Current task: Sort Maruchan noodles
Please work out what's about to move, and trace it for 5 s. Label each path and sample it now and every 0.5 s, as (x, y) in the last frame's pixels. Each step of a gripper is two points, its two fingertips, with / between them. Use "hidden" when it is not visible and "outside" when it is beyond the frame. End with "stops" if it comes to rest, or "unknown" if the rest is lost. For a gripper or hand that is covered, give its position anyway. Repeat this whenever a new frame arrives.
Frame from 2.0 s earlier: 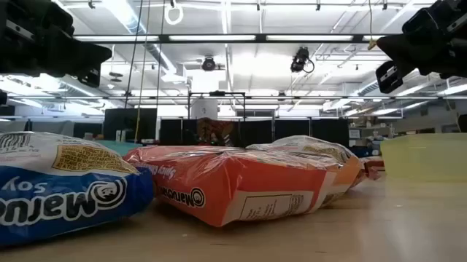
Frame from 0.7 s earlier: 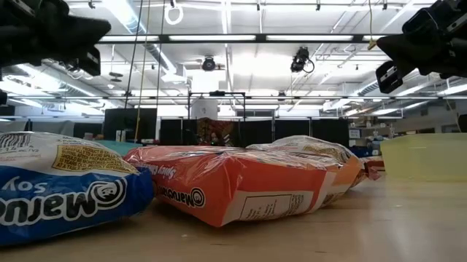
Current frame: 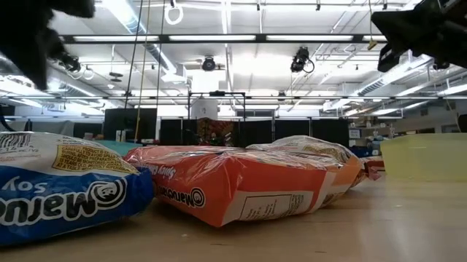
orange-red ramen packet: hidden hidden hidden hidden (64, 100) (158, 60) (154, 92) (134, 116) (119, 127) (103, 127) (117, 140)
teal plastic bin: (108, 154) (108, 154) (108, 154) (108, 154) (108, 154) (108, 154) (108, 154) (107, 154) (103, 151) (98, 144) (104, 154)
robot's left gripper: (27, 88)/(26, 88) outside outside outside (4, 90)/(3, 90) (156, 44)/(156, 44) (157, 72)/(157, 72) (137, 99)/(137, 99) (119, 108)/(120, 108) (102, 112)/(103, 112) (98, 117)/(99, 116)
robot's right gripper: (370, 18)/(369, 19) (378, 19)/(372, 23) (374, 24)/(363, 32) (374, 23)/(363, 31) (375, 20)/(364, 27) (375, 18)/(364, 26) (372, 18)/(362, 27) (367, 31)/(356, 40) (361, 50)/(351, 59) (358, 54)/(349, 62) (355, 56)/(347, 64)

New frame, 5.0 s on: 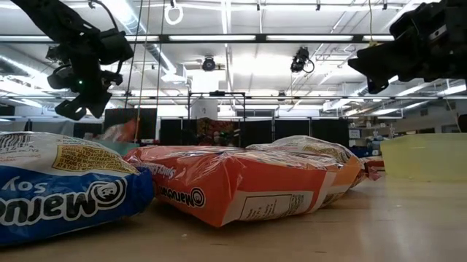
robot's left gripper: (98, 117)/(99, 116) (117, 93)/(126, 87) (123, 101)/(140, 99) (93, 131)/(104, 135) (106, 151)/(114, 154) (119, 139)/(126, 141) (102, 75)/(105, 69) outside outside outside outside
robot's right gripper: (355, 56)/(347, 64) (354, 57)/(347, 65) (343, 70)/(339, 76) (340, 83)/(337, 88) (340, 83)/(336, 88) (340, 84)/(337, 89) (345, 83)/(340, 88) (334, 66)/(328, 72) (336, 95)/(329, 99) (334, 99)/(328, 102) (330, 100)/(324, 102)

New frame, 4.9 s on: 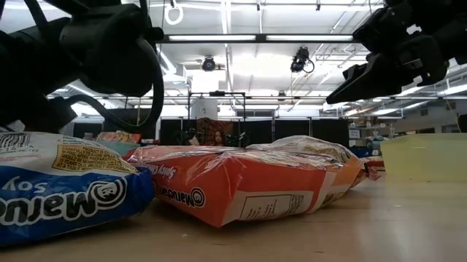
orange-red ramen packet: hidden hidden (111, 76) (109, 97) (118, 124) (105, 129) (103, 135) (106, 139) stops
robot's left gripper: outside outside (98, 73)/(97, 73) (110, 68)/(110, 69) (116, 107)/(116, 108) (107, 109)/(107, 110) (106, 119)/(105, 120) (103, 102)/(100, 109) (145, 20)/(151, 12) outside outside
robot's right gripper: (332, 100)/(326, 102) (306, 77)/(304, 77) (303, 78)/(305, 79) (307, 87)/(310, 91) (307, 88)/(310, 92) (306, 92)/(310, 95) (308, 96)/(310, 100) (309, 102)/(312, 108) stops

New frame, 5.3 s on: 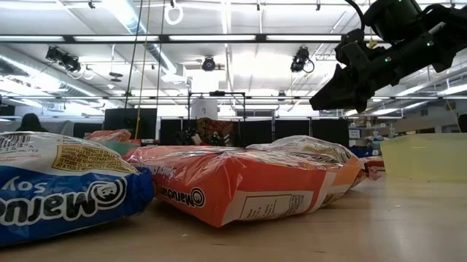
blue soy sauce ramen packet: (66, 188) (66, 188) (66, 188) (66, 188) (66, 188) (65, 187) (64, 185) (66, 187) (70, 191) (85, 194) (103, 196)
red spicy chicken ramen packet: (228, 182) (228, 182) (228, 182) (228, 182) (228, 182) (227, 182) (227, 181) (228, 181) (230, 181) (242, 181) (262, 182)
robot's left gripper: outside outside outside (222, 22)/(227, 7) (232, 89)/(239, 79) (218, 120)/(225, 113) (221, 150)/(229, 144) (219, 156)/(231, 150) (217, 161)/(232, 155) (212, 165)/(227, 156) (230, 160)/(244, 148)
robot's right gripper: (309, 102)/(312, 108) (309, 102)/(312, 108) (309, 102)/(312, 108) (309, 102)/(312, 108) (309, 102)/(312, 108) (304, 92)/(306, 95) (298, 71)/(301, 79) (297, 70)/(300, 78) (297, 68)/(300, 77) (297, 69)/(300, 78) (298, 73)/(301, 82)

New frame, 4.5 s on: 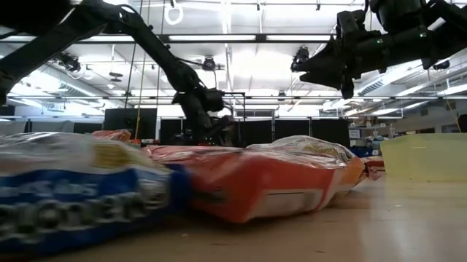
orange-red ramen packet: hidden hidden hidden hidden (172, 85) (117, 96) (101, 117) (101, 129) stops
blue soy sauce ramen packet: (85, 194) (103, 196) (122, 199) (126, 200) stops
red spicy chicken ramen packet: (242, 181) (262, 182) (281, 182) (285, 182) stops
robot's left gripper: (212, 165)/(227, 156) (230, 160)/(244, 148) (230, 164)/(242, 156) (229, 152)/(230, 152) (185, 74)/(185, 74) (111, 69)/(111, 69) (104, 101)/(104, 101) (104, 104)/(102, 105) (136, 118)/(143, 118) (126, 135)/(132, 133) (121, 143)/(126, 141)
robot's right gripper: (297, 69)/(300, 78) (298, 73)/(301, 82) (298, 73)/(301, 82) (298, 71)/(300, 80) (297, 64)/(298, 73) (297, 61)/(297, 68) (297, 63)/(298, 71) (297, 67)/(298, 75) (299, 86)/(302, 92) (304, 91)/(305, 99) (307, 91)/(307, 99)

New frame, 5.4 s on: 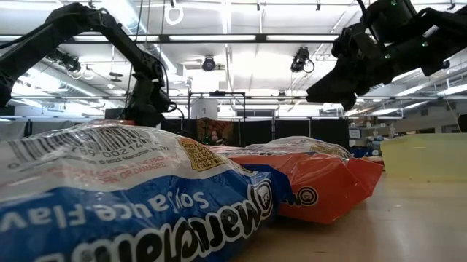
robot's left gripper: (122, 140)/(122, 140) (129, 118)/(129, 118) (126, 134)/(129, 132) (121, 137)/(125, 135) (120, 137)/(126, 137) (124, 132)/(125, 132) (133, 115)/(133, 115) (131, 114)/(133, 114) (122, 94)/(126, 94) (90, 139)/(92, 140) (100, 135)/(103, 135)
robot's right gripper: (307, 92)/(306, 99) (305, 96)/(305, 101) (306, 96)/(306, 101) (310, 101)/(309, 106) (310, 101)/(309, 106) (310, 102)/(309, 106) (311, 103)/(309, 107) (314, 108)/(312, 112) (316, 110)/(314, 115) stops

